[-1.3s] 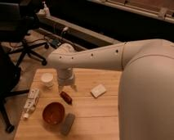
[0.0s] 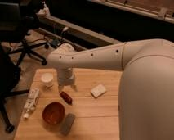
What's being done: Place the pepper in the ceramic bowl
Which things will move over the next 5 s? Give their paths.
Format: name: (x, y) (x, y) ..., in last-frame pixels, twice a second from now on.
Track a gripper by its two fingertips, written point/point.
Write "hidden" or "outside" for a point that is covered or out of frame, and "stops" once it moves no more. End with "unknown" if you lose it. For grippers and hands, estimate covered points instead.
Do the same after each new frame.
brown ceramic bowl: (54, 113) (54, 113) (54, 113) (54, 113) (54, 113) (56, 111) (57, 110) stops
robot's right gripper: (61, 91)/(78, 90) (61, 91)/(78, 90) (61, 92)/(78, 90) (61, 99)/(77, 95) (59, 105)/(73, 97) (62, 101)/(75, 93) (59, 99)/(72, 91) (64, 96)/(76, 91) (62, 93)/(75, 90) (63, 95)/(75, 90) (59, 97)/(71, 90)

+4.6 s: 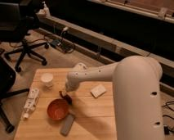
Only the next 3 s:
dark red pepper: (66, 98) (66, 98) (65, 99) (63, 96) (62, 92) (58, 102) (55, 111)
robot's right gripper: (62, 95)/(75, 90) (59, 98)/(70, 91) (60, 100)/(66, 95) (62, 95)/(63, 94) (60, 87)/(61, 87) (56, 98)/(58, 97) (48, 109)/(57, 102)

